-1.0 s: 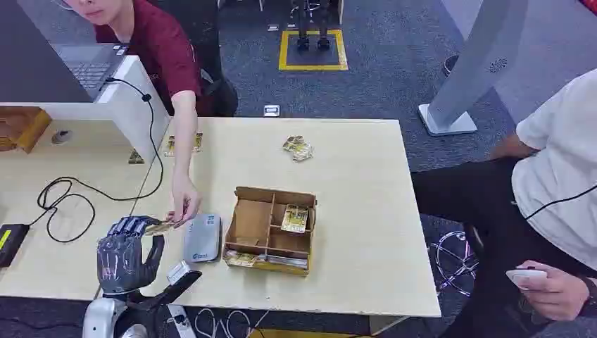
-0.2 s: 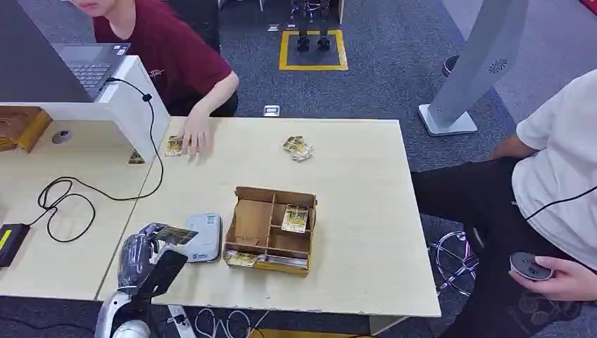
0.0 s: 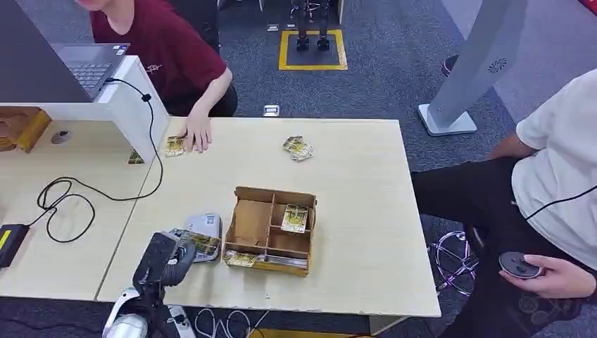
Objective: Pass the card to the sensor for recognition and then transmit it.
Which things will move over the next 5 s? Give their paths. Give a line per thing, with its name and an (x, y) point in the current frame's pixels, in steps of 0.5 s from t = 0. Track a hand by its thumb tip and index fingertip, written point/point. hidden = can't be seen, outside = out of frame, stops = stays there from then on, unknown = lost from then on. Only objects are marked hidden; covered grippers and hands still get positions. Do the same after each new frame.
gold patterned card: (198, 242) (200, 237) (197, 229) (193, 231) (188, 234) (199, 231) (184, 169) (175, 153) (179, 145) (191, 139) (197, 139)
white and black handheld controller: (521, 267) (496, 270) (477, 281) (472, 296) (473, 296) (520, 252) (510, 238) (501, 233) (510, 229) (546, 215) (568, 204)
robot hand: (191, 243)/(181, 233) (193, 238)/(186, 229) (193, 231)/(186, 222) (190, 233)/(183, 224) (188, 234)/(179, 226) (194, 234)/(188, 225) (175, 171)/(162, 167) (167, 156)/(153, 150) (174, 155)/(153, 138) (199, 176)/(168, 135) (222, 219)/(196, 166)
human hand on the left: (181, 136)/(188, 150) (173, 136)/(180, 150) (166, 134)/(172, 148) (163, 134)/(167, 146) (179, 139)/(186, 147) (192, 138)/(197, 141) (187, 141)/(191, 147) (197, 139)/(195, 148) (198, 140)/(190, 149) (203, 136)/(200, 145) (198, 136)/(202, 146)
human hand on the right: (525, 258)/(500, 273) (496, 258)/(477, 277) (475, 272)/(462, 292) (467, 288)/(459, 309) (467, 285)/(460, 306) (522, 239)/(498, 256) (509, 222)/(489, 242) (496, 218)/(481, 233) (508, 215)/(490, 227) (548, 201)/(528, 209) (568, 190)/(551, 193)

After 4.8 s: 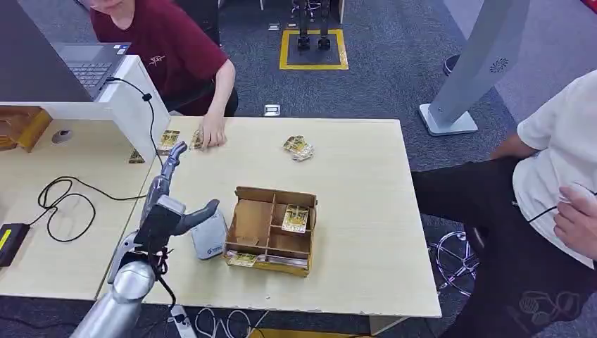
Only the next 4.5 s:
gold patterned card: (199, 138) (196, 139) (193, 141) (179, 140) (168, 140) stops
gold patterned card: (242, 259) (242, 259) (242, 259) (242, 259) (242, 259) (242, 259) (242, 259) (240, 259) (228, 225) (214, 174)
white and black handheld controller: (578, 201) (553, 209) (527, 217) (509, 220) (495, 222) (490, 223) (491, 224) (532, 202) (567, 181) (562, 180)
robot hand: (217, 202)/(184, 144) (228, 246)/(215, 199) (239, 290)/(246, 253) (243, 303)/(257, 266) (246, 299)/(261, 261) (248, 286)/(260, 246) (245, 275)/(249, 247) (241, 265)/(241, 254) (227, 228)/(230, 219) (207, 175)/(214, 168)
human hand on the left: (201, 136)/(204, 147) (193, 135)/(199, 144) (186, 134)/(193, 141) (176, 132)/(181, 140) (166, 135)/(173, 141) (161, 143)/(172, 144) (162, 148)/(172, 146) stops
human hand on the right: (578, 187)/(561, 190) (553, 196)/(536, 198) (527, 205)/(512, 207) (510, 210)/(494, 211) (498, 213)/(481, 214) (493, 215)/(476, 217) (495, 216)/(478, 219) (536, 193)/(519, 197) (572, 170)/(554, 175) (567, 170)/(548, 176)

